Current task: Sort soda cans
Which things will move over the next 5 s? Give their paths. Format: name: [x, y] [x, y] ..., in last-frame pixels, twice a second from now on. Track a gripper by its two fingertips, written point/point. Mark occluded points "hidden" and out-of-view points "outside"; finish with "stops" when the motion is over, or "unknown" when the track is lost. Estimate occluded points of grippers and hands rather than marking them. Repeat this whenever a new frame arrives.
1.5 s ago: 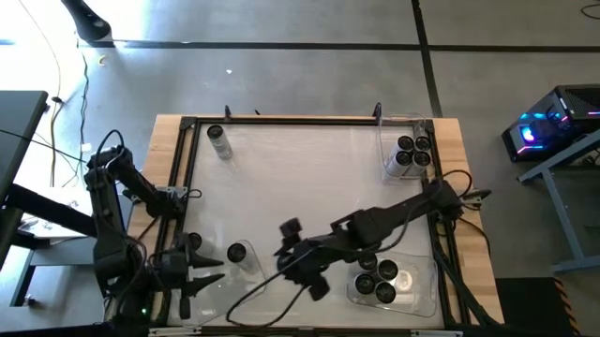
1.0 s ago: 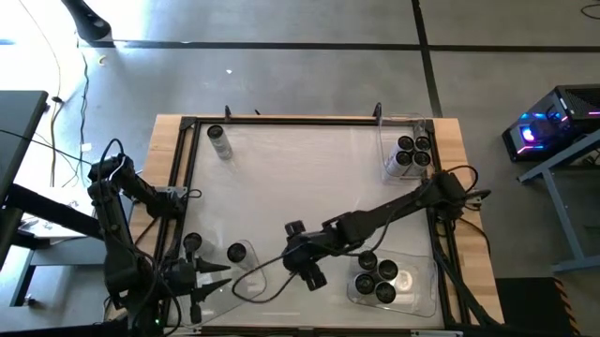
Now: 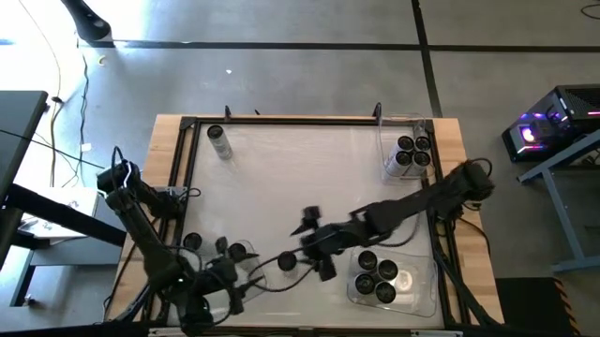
silver can with black top: [289, 265] [289, 265] [289, 265] [278, 269] [261, 275] [243, 281] [244, 281] [248, 281] stops
robot's left gripper: [260, 255]/[266, 275] [292, 248]/[297, 273] [292, 250]/[297, 274] [292, 252]/[296, 269] [264, 245]/[269, 266] [238, 267]/[245, 286] [242, 268]/[252, 284] [247, 267]/[258, 282] [246, 266]/[259, 282] [246, 264]/[259, 282] [230, 263]/[240, 285]
robot's right gripper: [297, 260]/[291, 236] [333, 251]/[336, 227] [338, 255]/[340, 231] stops

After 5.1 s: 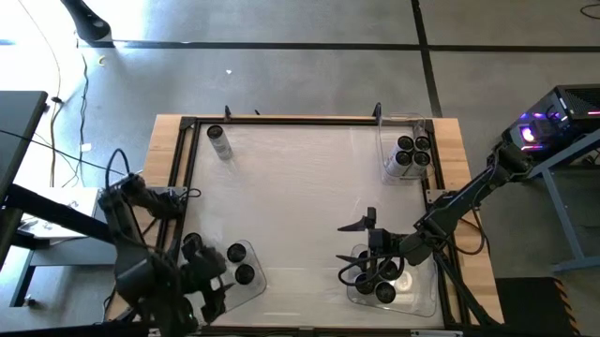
silver can with black top: [200, 246] [200, 246] [200, 246] [200, 246] hidden hidden hidden hidden [203, 246] [213, 258] [223, 268]
robot's left gripper: [227, 261]/[236, 283] [182, 261]/[178, 279] [169, 252]/[163, 269] [176, 235]/[170, 254] [196, 231]/[186, 249] [201, 235]/[194, 252] [198, 233]/[199, 250] [186, 227]/[195, 240] [183, 237]/[193, 249] [197, 256]/[209, 269] [209, 258]/[221, 271]

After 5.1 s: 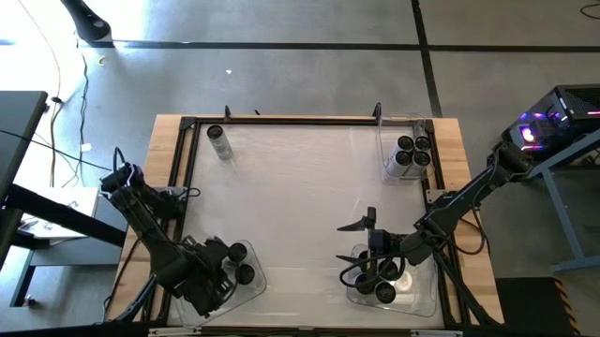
silver can with black top: [220, 142] [220, 142] [220, 142] [220, 142] [220, 142] [220, 142] [220, 142] [220, 142] [225, 152] [237, 176] [248, 201]
robot's left gripper: [210, 258]/[222, 271] [217, 252]/[230, 270] [204, 236]/[219, 254] [207, 152]/[225, 165] [199, 125]/[214, 139] [195, 124]/[206, 139] [210, 121]/[220, 136] [212, 124]/[222, 139] [207, 128]/[216, 138] [214, 140]/[225, 148] [230, 179]/[240, 191]

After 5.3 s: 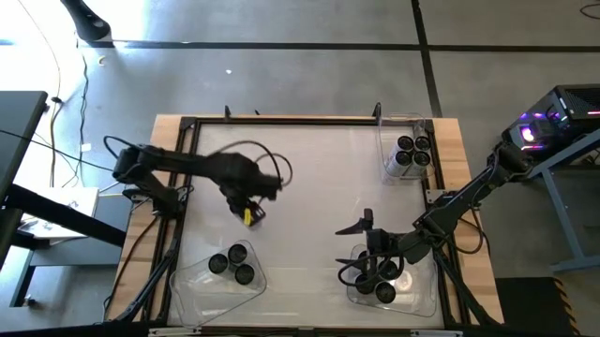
silver can with black top: [255, 215] [252, 217] [248, 219] [245, 225] [242, 233] [244, 235] [245, 236] [243, 235] [242, 232] [246, 234] [255, 224]
robot's left gripper: [236, 197]/[245, 210] [239, 200]/[249, 215] [229, 193]/[238, 212] [248, 197]/[237, 216] [254, 203]/[240, 220] [248, 209]/[243, 226] [249, 206]/[250, 221] [250, 208]/[243, 224] [247, 203]/[235, 220] [255, 207]/[244, 224] [260, 197]/[258, 213]

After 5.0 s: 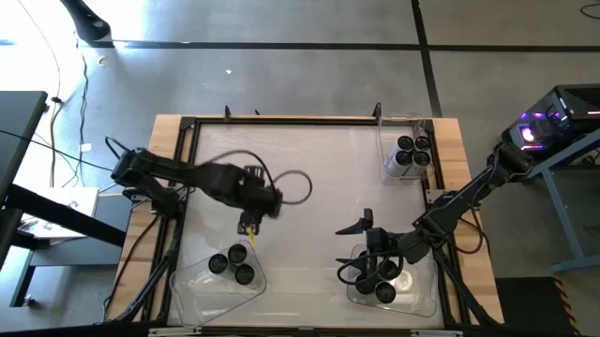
silver can with black top: [256, 224] [275, 265] [220, 281] [217, 291] hidden hidden hidden hidden hidden hidden hidden
robot's left gripper: [262, 195]/[261, 212] [271, 237]/[265, 258] [209, 285]/[212, 305] [198, 275]/[206, 292] [221, 272]/[232, 286] [223, 271]/[235, 284] [223, 274]/[236, 286] [220, 271]/[232, 286] [220, 269]/[230, 287] [221, 273]/[229, 291] [223, 275]/[233, 296]

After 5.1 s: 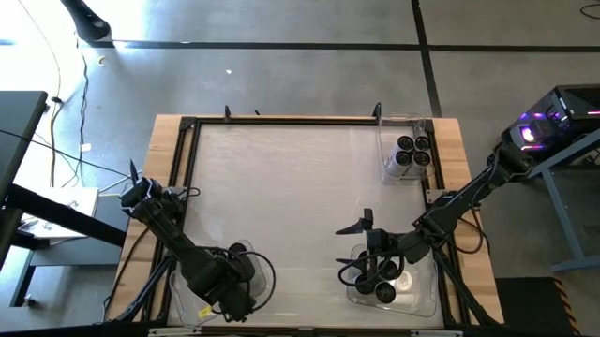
silver can with black top: [249, 274] [249, 274] [249, 274] [249, 274] [251, 273] [258, 268] [267, 265] [278, 265] [282, 261] stops
silver can with black top: hidden hidden [223, 264] [223, 264] [226, 262] [234, 254] [248, 246] [265, 240] [281, 228] [286, 223] [285, 223]
silver can with black top: hidden hidden [229, 289] [229, 289] [230, 287] [237, 280] [245, 269] [256, 260] [264, 249] [264, 243] [262, 243]
silver can with black top: [242, 256] [242, 256] [242, 256] [242, 256] [244, 255] [254, 250] [267, 247] [283, 247] [292, 245] stops
clear plastic bin: [218, 284] [218, 284] [218, 284] [218, 284] [220, 281] [227, 272] [236, 261] [252, 253] [260, 244] [262, 239] [262, 239]
robot's left gripper: [224, 275]/[233, 297] [229, 270]/[239, 293] [171, 307]/[189, 321] [162, 316]/[182, 322] [178, 307]/[190, 311] [183, 273]/[190, 276] [198, 249]/[202, 252] [216, 231]/[220, 234] [236, 201]/[239, 205] [231, 205]/[236, 211] [223, 217]/[229, 223]
robot's right gripper: [336, 260]/[335, 234] [319, 266]/[315, 241] [302, 275]/[297, 250] [309, 284]/[303, 259] [313, 291]/[306, 266] [314, 291]/[307, 265] [316, 294]/[310, 268] [320, 298]/[312, 272] [320, 298]/[312, 273] [317, 292]/[311, 267] [315, 290]/[308, 265]

